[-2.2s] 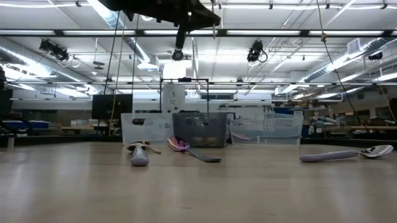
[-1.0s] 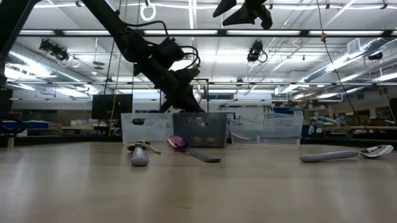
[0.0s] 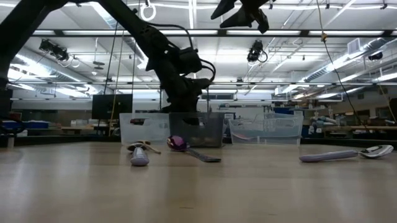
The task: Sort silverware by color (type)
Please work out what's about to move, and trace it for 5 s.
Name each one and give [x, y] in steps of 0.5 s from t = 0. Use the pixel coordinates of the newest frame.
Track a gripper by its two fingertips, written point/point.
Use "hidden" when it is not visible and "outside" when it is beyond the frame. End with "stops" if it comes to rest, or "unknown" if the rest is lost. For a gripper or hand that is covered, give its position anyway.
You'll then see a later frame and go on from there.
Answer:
gold metal spoon: [201, 123] [200, 126] [197, 133] [195, 139] stops
gold metal spoon: [147, 147] [147, 147] [147, 147] [147, 147] [147, 147] [147, 147] [147, 147] [147, 147] [147, 147] [145, 147] [136, 144]
lavender-handled spoon: [139, 155] [139, 155] [139, 155] [139, 155] [139, 155] [139, 155] [139, 155] [139, 155] [139, 155] [135, 155] [106, 153]
robot's left gripper: [196, 126]/[197, 125] [195, 126]/[197, 125] [193, 130]/[197, 127] [193, 124]/[200, 120] [196, 99]/[203, 95] [185, 90]/[192, 86] [162, 105]/[169, 103] [147, 129]/[155, 128] [139, 143]/[150, 141] [137, 151]/[148, 150] [131, 150]/[133, 150]
robot's right gripper: [212, 19]/[220, 27] [211, 14]/[219, 23] [211, 10]/[218, 19] [211, 12]/[219, 21] [212, 10]/[219, 20] [211, 0]/[218, 11] outside/[219, 7] outside/[220, 3] outside outside outside

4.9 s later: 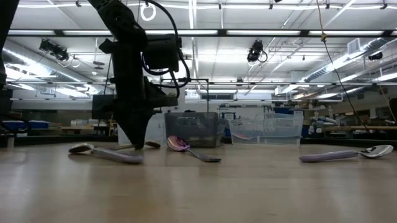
gold metal spoon: [136, 146] [142, 128] [163, 101] [183, 83] [186, 82] [188, 81] [192, 85] [198, 99] [199, 117] [198, 128] [197, 137]
robot's left gripper: [131, 152]/[133, 152] [144, 126]/[145, 126] [171, 102]/[172, 101] [191, 79]/[192, 79] [192, 79]/[192, 78] [192, 79]/[193, 79] [198, 70]/[199, 69] [205, 91]/[206, 91] [202, 112]/[203, 112] [197, 125]/[198, 124] [198, 125]/[200, 124]
robot's right gripper: outside outside outside outside outside outside/[229, 3] outside/[229, 10] outside/[228, 12] [221, 1]/[229, 13] [223, 6]/[231, 18] [223, 7]/[231, 18]

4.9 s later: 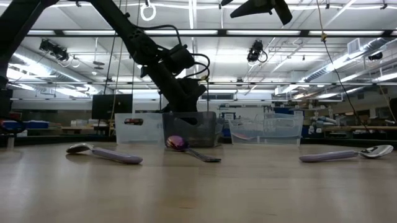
robot's left gripper: [198, 125]/[200, 124] [194, 117]/[197, 115] [198, 97]/[202, 95] [176, 108]/[181, 105] [173, 110]/[184, 104] [156, 80]/[165, 73] [146, 20]/[149, 5] outside outside outside outside
robot's right gripper: [223, 7]/[231, 18] [227, 9]/[236, 21] outside/[238, 12] outside/[244, 2] outside outside/[246, 3] outside/[229, 12] outside/[214, 10] [201, 8]/[206, 19] [201, 13]/[205, 23] [196, 26]/[201, 34]

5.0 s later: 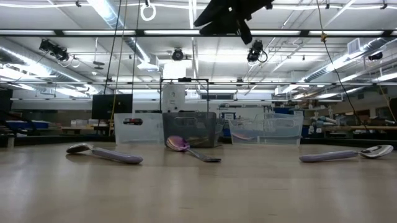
iridescent purple spoon: [189, 150] [189, 150] [189, 150] [189, 150] [189, 150] [189, 150] [189, 150] [204, 149] [216, 147] [227, 128] [238, 110]
robot's left gripper: outside outside outside outside [72, 8]/outside [64, 10]/outside [60, 16]/[61, 5] stops
robot's right gripper: [196, 26]/[201, 34] [186, 62]/[193, 70] [173, 76]/[182, 82] [173, 84]/[181, 89] [172, 121]/[182, 125] [178, 134]/[193, 138] [181, 150]/[193, 152] [192, 155]/[193, 155] [200, 148]/[200, 148] [204, 134]/[205, 134] [216, 96]/[217, 96]

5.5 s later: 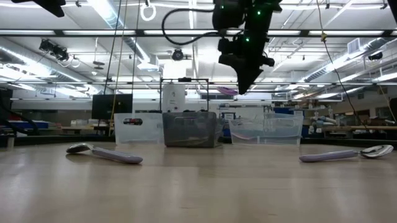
iridescent purple spoon: [249, 92] [254, 105] [259, 118] [263, 129] [264, 136] stops
robot's left gripper: [62, 16]/[64, 5] [87, 11]/[91, 2] [103, 20]/[109, 15] [110, 16]/[116, 10] [111, 17]/[117, 11] [111, 17]/[117, 11] [109, 16]/[114, 9] [110, 28]/[114, 20] [126, 7]/outside [208, 20]/outside [227, 70]/[241, 52]
robot's right gripper: [242, 94]/[242, 94] [255, 107]/[256, 107] [256, 121]/[256, 121] [259, 132]/[260, 132] [260, 137]/[261, 137] [257, 130]/[262, 130] [245, 105]/[250, 106] [219, 85]/[225, 88] [234, 56]/[240, 62] [265, 21]/[269, 28] [332, 20]/[322, 31]

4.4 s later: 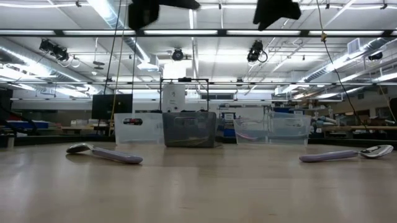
lavender-handled spoon: [347, 154] [347, 154] [347, 154] [347, 154] [344, 154] [331, 141] [316, 125] [298, 106] [278, 85] [259, 65] [257, 55]
robot's left gripper: [194, 6]/outside [228, 68]/[242, 50] [221, 71]/[237, 52] [220, 71]/[236, 51] [218, 70]/[234, 50] [215, 66]/[232, 44] [228, 53]/[244, 30] [230, 68]/[255, 31] [240, 59]/[262, 22] [242, 55]/[257, 32] [248, 48]/[250, 44]
robot's right gripper: [255, 25]/[259, 32] [314, 14]/[308, 24] [375, 69]/[355, 78] [373, 125]/[349, 128] [366, 164]/[348, 162] [357, 163]/[356, 163] [338, 140]/[337, 140] [300, 93]/[299, 93] [278, 80]/[276, 80] [267, 75]/[266, 75] [271, 67]/[270, 67]

